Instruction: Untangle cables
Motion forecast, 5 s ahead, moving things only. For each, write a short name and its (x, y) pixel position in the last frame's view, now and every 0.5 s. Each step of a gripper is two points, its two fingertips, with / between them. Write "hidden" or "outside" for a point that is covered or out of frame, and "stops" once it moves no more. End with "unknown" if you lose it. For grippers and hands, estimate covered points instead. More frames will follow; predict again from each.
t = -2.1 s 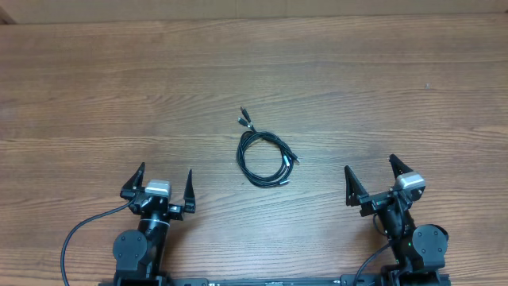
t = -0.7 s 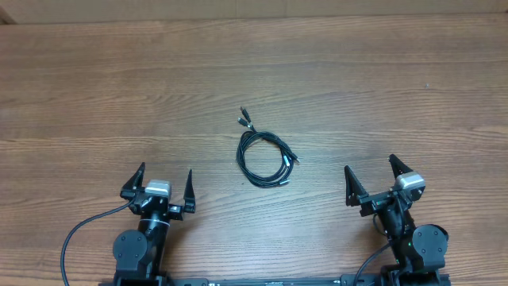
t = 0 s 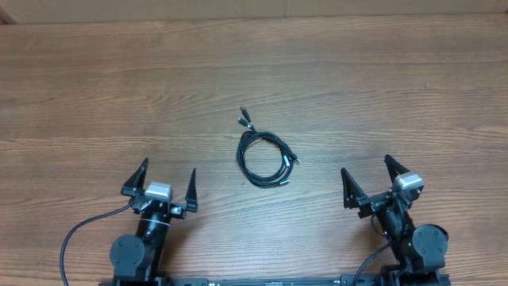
short black cable: (265, 155) (265, 155) (265, 155) (265, 155) (265, 155) (265, 155) (265, 155) (266, 156) (270, 159) (267, 131) (267, 126)
thin black cable: (265, 156) (265, 156) (265, 156) (265, 156) (265, 156) (265, 156) (265, 156) (266, 157) (270, 160) (267, 132) (267, 127)
long black USB cable: (267, 157) (267, 157) (267, 157) (267, 157) (267, 157) (267, 157) (267, 157) (268, 158) (271, 160) (268, 132) (268, 127)
robot's left gripper: (149, 160)/(193, 169) (162, 161)/(204, 175) (165, 163)/(208, 183) (169, 135)/(211, 157) (193, 100)/(230, 114) (222, 111)/(246, 120) (238, 135)/(250, 140) (239, 134)/(253, 140) (249, 144)/(250, 145) (254, 116)/(254, 116) (255, 111)/(255, 111)
robot's right gripper: (345, 169)/(383, 157) (345, 169)/(381, 157) (349, 177)/(386, 165) (357, 157)/(396, 148) (354, 121)/(393, 124) (342, 123)/(376, 129) (342, 124)/(375, 130) (342, 124)/(375, 130) (341, 121)/(374, 128) (312, 109)/(334, 114) (298, 117)/(315, 128)

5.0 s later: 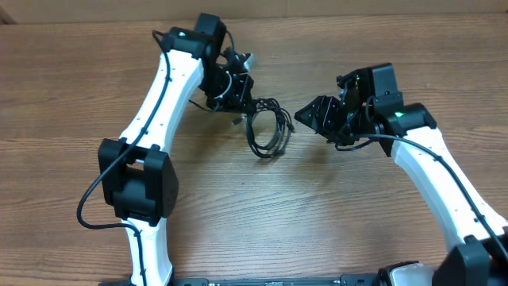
short black cable: (267, 126) (270, 120) (274, 113) (280, 108) (287, 107) (293, 119) (299, 137) (305, 141) (309, 140) (308, 131) (300, 101)
thin black cable: (267, 127) (270, 120) (274, 114) (280, 109) (288, 108) (294, 119) (299, 137) (306, 142) (313, 141) (312, 133) (304, 105)
long black USB cable: (268, 127) (272, 120) (276, 113) (282, 107) (289, 107) (293, 118) (298, 134) (304, 138) (309, 137) (308, 129) (300, 97)
robot's left gripper: (255, 111)/(255, 111) (264, 106)/(264, 106) (275, 103)/(275, 103) (282, 99)/(282, 99) (272, 103)/(272, 103) (234, 106)/(235, 106) (228, 105)/(246, 108) (260, 96)/(279, 104) (279, 102)/(296, 111) (284, 130)/(288, 132) (280, 56)/(280, 56)
robot's right gripper: (298, 117)/(315, 128) (286, 117)/(300, 130) (268, 104)/(279, 115) (275, 91)/(282, 97) (296, 98)/(296, 98) (303, 111)/(303, 111) (320, 152)/(320, 152) (364, 158)/(364, 158) (371, 176)/(371, 176) (368, 171)/(369, 171) (347, 153)/(348, 153)

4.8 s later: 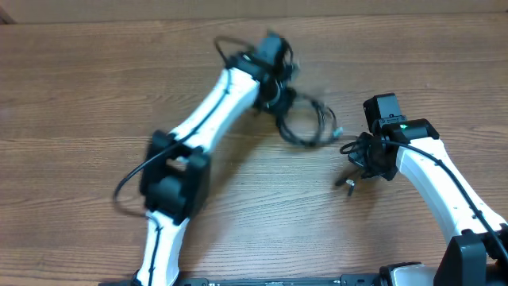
short black cable: (308, 126) (289, 64) (268, 75) (273, 90) (278, 104) (277, 112) (294, 114) (289, 117) (289, 117) stops
thin black cable: (311, 129) (292, 70) (268, 82) (272, 95) (276, 109) (274, 116) (289, 118) (285, 119) (285, 120) (286, 121) (291, 128)
long black USB cable: (308, 124) (287, 56) (266, 68) (270, 81) (274, 93) (272, 103) (291, 104) (287, 110) (287, 110) (288, 112) (295, 117)
robot's left gripper: (284, 109)/(284, 109) (268, 38)/(268, 38) (260, 54)/(261, 54) (277, 70)/(278, 70) (283, 71)/(284, 71) (284, 71)/(284, 70) (254, 84)/(273, 86) (274, 99)/(283, 106) (281, 104)/(284, 108) (285, 108)/(288, 111) (283, 106)/(283, 106)
robot's right gripper: (364, 163)/(365, 164) (307, 148)/(311, 149) (292, 113)/(306, 114) (272, 112)/(282, 110) (271, 108)/(281, 106) (268, 103)/(269, 103) (293, 98)/(293, 98) (289, 103)/(289, 103) (289, 103)/(289, 103) (288, 103)/(288, 103) (306, 123)/(306, 123)

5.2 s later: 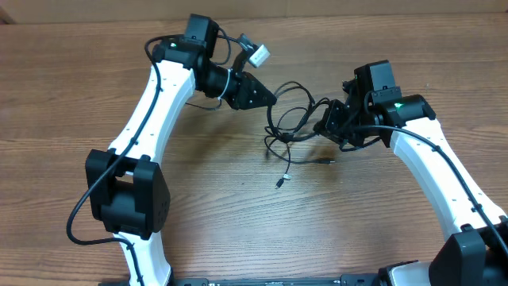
short black cable: (291, 122) (288, 120) (285, 117) (283, 115) (287, 118) (278, 105) (244, 62) (204, 67) (193, 84) (197, 78) (192, 53)
thin black cable: (292, 130) (295, 131) (292, 124) (288, 116) (291, 119) (290, 115) (279, 95) (256, 115) (225, 123) (232, 119) (255, 108)
long black USB cable: (297, 119) (303, 124) (302, 117) (302, 110) (305, 114) (300, 108) (275, 80) (248, 94) (225, 108) (238, 106) (285, 96)
robot's left gripper: (276, 100)/(276, 100) (226, 80)/(226, 80) (206, 98)/(216, 99) (236, 59)/(254, 66) (292, 78)/(313, 89) (319, 97)/(320, 97) (236, 24)/(236, 24) outside (208, 22)/(208, 22) (216, 26)/(216, 26) outside
robot's right gripper: (318, 130)/(318, 130) (359, 143)/(359, 143) (310, 88)/(310, 88) (317, 65)/(317, 65) (328, 76)/(328, 76) (330, 78)/(330, 78) (345, 99)/(345, 99) (334, 111)/(341, 113) (284, 97)/(304, 87) (240, 103)/(245, 97) (341, 88)/(341, 88)

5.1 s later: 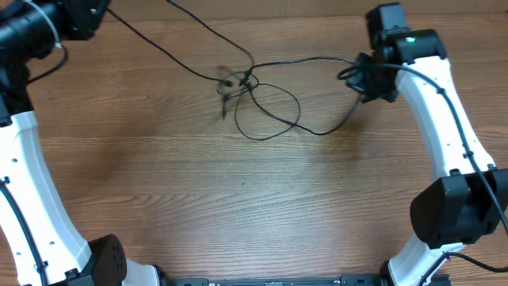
short black cable: (190, 46) (143, 28) (105, 66) (68, 104) (41, 134) (56, 128) (71, 123) (79, 119) stops
thin black cable: (261, 105) (273, 125) (273, 125) (274, 125) (274, 126) (274, 126) (274, 126) (274, 126) (272, 124) (258, 109) (236, 90)
long black USB cable: (298, 94) (330, 116) (329, 117) (328, 118) (327, 119) (327, 119) (327, 119) (327, 119) (327, 119) (318, 112) (302, 101)
robot's left gripper: outside outside outside outside outside (2, 97)/(33, 65) (173, 53)/(210, 48) (253, 95)/(273, 101) (261, 107)/(261, 107) (254, 39)/(254, 39) outside
robot's right gripper: (365, 90)/(365, 90) (413, 100)/(413, 100) (367, 90)/(400, 105) (352, 94)/(388, 106) (339, 98)/(376, 108) (337, 99)/(374, 108) (349, 90)/(384, 105) (348, 92)/(383, 107) (348, 94)/(383, 109) (347, 91)/(381, 106) (324, 94)/(356, 103)

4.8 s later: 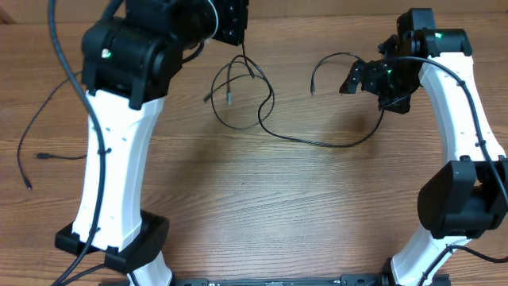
thin black cable: (240, 90) (231, 91) (233, 81) (238, 64) (206, 68) (194, 64) (111, 33) (127, 99) (94, 138) (60, 177) (33, 208)
long black USB cable: (306, 102) (297, 101) (292, 100) (314, 110) (329, 118) (330, 116) (330, 116) (319, 116) stops
robot's left gripper: outside outside outside outside outside outside outside (7, 20)/(7, 20) (32, 48)/(33, 48) outside outside
robot's right gripper: (342, 91)/(376, 106) (282, 100)/(302, 97) (261, 93)/(287, 98) (296, 113)/(323, 121) (328, 119)/(351, 128) (307, 113)/(335, 121) (309, 104)/(330, 113) (309, 107)/(320, 112) (309, 108)/(323, 115) (311, 110)/(325, 117) (311, 114)/(326, 120)

